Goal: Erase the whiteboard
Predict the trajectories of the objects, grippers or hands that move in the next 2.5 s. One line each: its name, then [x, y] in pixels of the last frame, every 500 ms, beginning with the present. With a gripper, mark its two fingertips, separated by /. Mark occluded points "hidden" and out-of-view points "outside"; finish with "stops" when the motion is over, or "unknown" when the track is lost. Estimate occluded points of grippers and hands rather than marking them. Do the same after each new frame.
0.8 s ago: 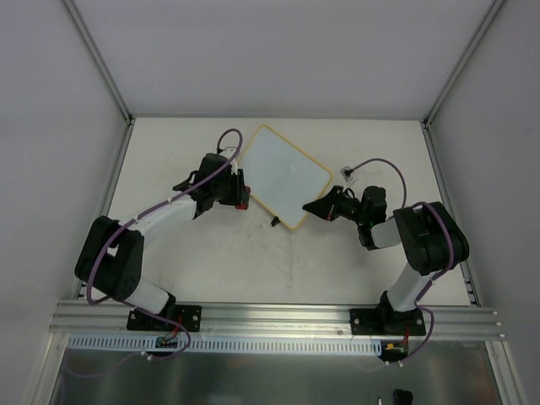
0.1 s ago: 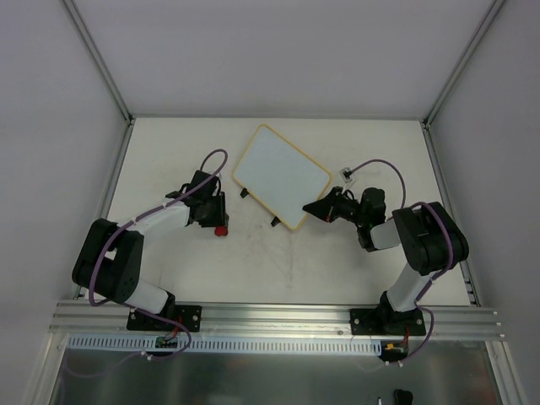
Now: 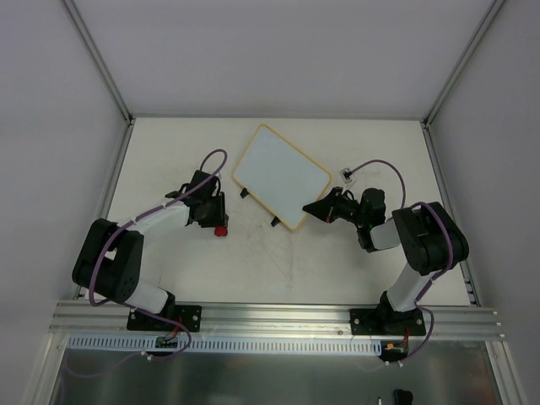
left gripper: [227, 223]/[216, 224] [229, 224]/[214, 225] [231, 224]/[212, 225] [226, 225]/[209, 212] [215, 226]/[200, 200] [206, 226]/[185, 207]
right gripper: [303, 207]/[306, 210] [302, 206]/[307, 211] [303, 208]/[316, 219] [314, 204]/[330, 224] [327, 207]/[340, 230] [333, 225]/[343, 246]

